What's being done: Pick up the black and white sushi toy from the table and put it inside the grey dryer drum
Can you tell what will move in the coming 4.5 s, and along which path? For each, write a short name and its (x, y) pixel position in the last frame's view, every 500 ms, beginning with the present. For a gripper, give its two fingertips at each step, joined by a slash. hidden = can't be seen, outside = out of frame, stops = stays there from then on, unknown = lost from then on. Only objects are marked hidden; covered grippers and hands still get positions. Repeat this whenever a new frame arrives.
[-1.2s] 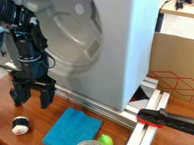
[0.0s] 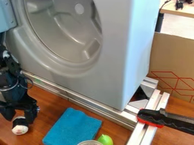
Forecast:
black and white sushi toy: (20, 125) (20, 124) (21, 122) (28, 108) (39, 84) (56, 54) (64, 51) (68, 51) (70, 52) (70, 52)
black robot gripper: (10, 120)/(30, 123) (11, 123)/(29, 125) (13, 126)/(28, 127) (21, 113)/(34, 113) (32, 89)/(45, 90) (50, 60)/(61, 61) (60, 56)/(70, 58) (59, 60)/(71, 62) (50, 67)/(66, 69) (31, 78)/(51, 84)

